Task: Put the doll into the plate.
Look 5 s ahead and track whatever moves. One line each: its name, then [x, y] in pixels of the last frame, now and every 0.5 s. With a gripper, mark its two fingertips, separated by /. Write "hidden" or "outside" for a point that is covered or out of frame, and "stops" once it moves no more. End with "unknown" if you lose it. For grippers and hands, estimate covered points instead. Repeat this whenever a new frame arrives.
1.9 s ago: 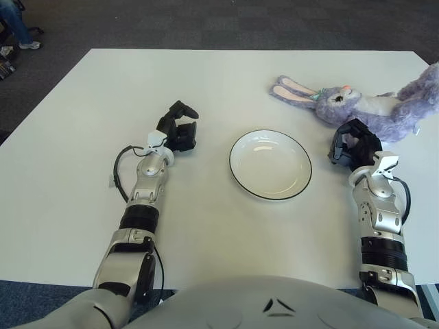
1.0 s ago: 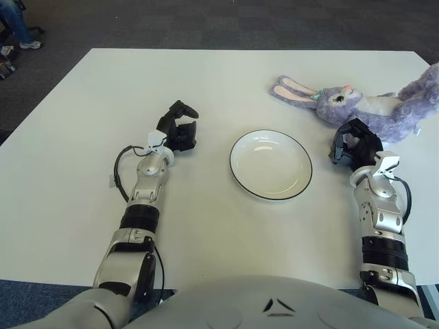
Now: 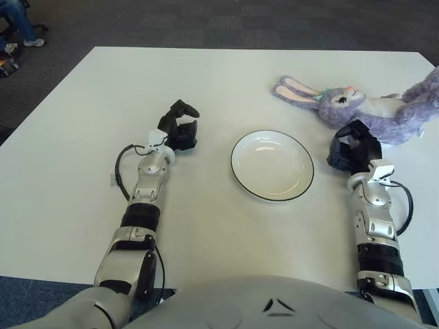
right gripper: [335, 138]/[336, 135] [333, 135]/[336, 131] [341, 131]/[346, 125] [349, 126]/[356, 120] [354, 121]/[360, 113] [363, 116]/[373, 108] [366, 119]/[384, 106] [367, 128]/[389, 91] [373, 132]/[401, 80] [373, 128]/[403, 64] [369, 124]/[385, 62]

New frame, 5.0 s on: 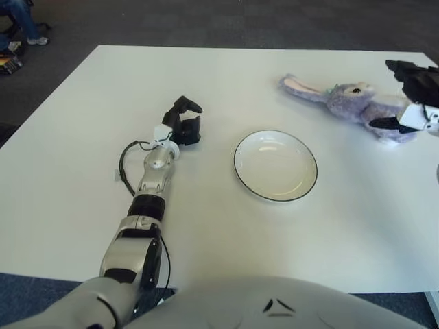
purple plush rabbit: [378, 106] [378, 106] [378, 105] [379, 104] [379, 103] [381, 102] [383, 101] [385, 100] [387, 100] stops
right gripper: [369, 124]/[385, 62] [372, 129]/[388, 75] [369, 131]/[381, 79] [366, 133]/[375, 82] [364, 135]/[369, 85] [365, 134]/[372, 87] [368, 133]/[377, 89] [368, 132]/[380, 92] [364, 127]/[382, 94] [366, 126]/[383, 95] [367, 123]/[383, 95]

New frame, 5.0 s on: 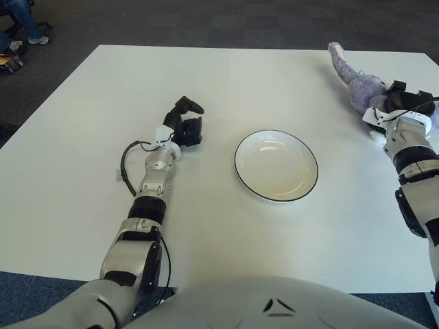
purple plush rabbit: [390, 101] [389, 102] [389, 103] [388, 104] [383, 95] [374, 83] [363, 72] [350, 69] [331, 69] [313, 80] [296, 91]
right gripper: [367, 123]/[383, 95] [366, 122]/[384, 94] [370, 120]/[388, 94] [375, 119]/[387, 94] [378, 111]/[388, 84] [374, 101]/[383, 70] [365, 94]/[374, 60] [355, 93]/[363, 57] [338, 94]/[344, 56] [325, 104]/[327, 66] [312, 114]/[309, 76]

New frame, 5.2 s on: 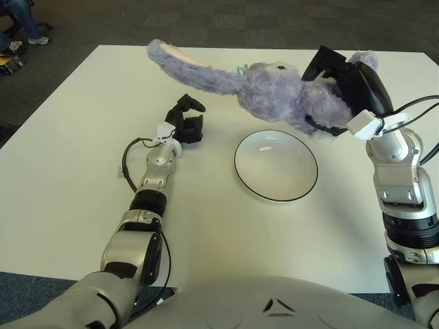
purple plush rabbit: [289, 95] [283, 99] [283, 104] [283, 110] [285, 115] [288, 119] [288, 123] [287, 124] [286, 126] [280, 134] [272, 143]
right gripper: [307, 118]/[303, 80] [302, 121]/[296, 83] [302, 126]/[294, 88] [302, 130]/[293, 94] [302, 135]/[292, 97] [303, 139]/[293, 101] [303, 143]/[292, 101] [302, 146]/[290, 98] [302, 148]/[288, 96] [304, 151]/[284, 95] [309, 154]/[282, 93]

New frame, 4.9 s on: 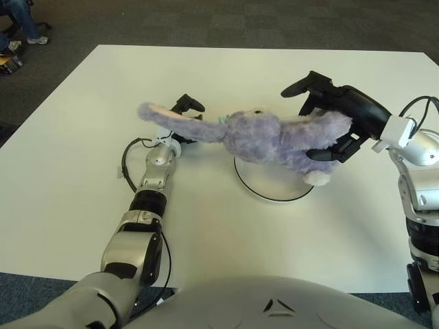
purple plush rabbit: [274, 140] [270, 150] stops
right gripper: [307, 154]/[281, 95] [314, 154]/[285, 90] [317, 154]/[287, 86] [328, 145]/[301, 73] [342, 128]/[330, 58] [347, 113]/[351, 59] [348, 110]/[356, 75] [348, 117]/[355, 93] [346, 124]/[355, 104] [343, 129]/[355, 114] [342, 131]/[354, 114]

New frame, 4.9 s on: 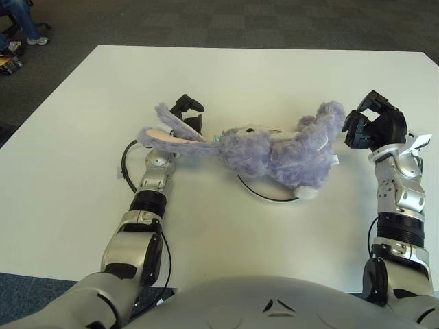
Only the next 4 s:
left gripper: [201, 115]/[204, 110] [201, 115]/[204, 110] [201, 114]/[203, 109] [197, 112]/[200, 107] [195, 110]/[197, 105] stops
right gripper: [342, 131]/[355, 114] [341, 132]/[353, 114] [335, 145]/[344, 121] [335, 143]/[343, 126] [334, 142]/[342, 127] [335, 140]/[341, 127] [336, 138]/[340, 125] [339, 134]/[342, 119] [341, 134]/[344, 120]

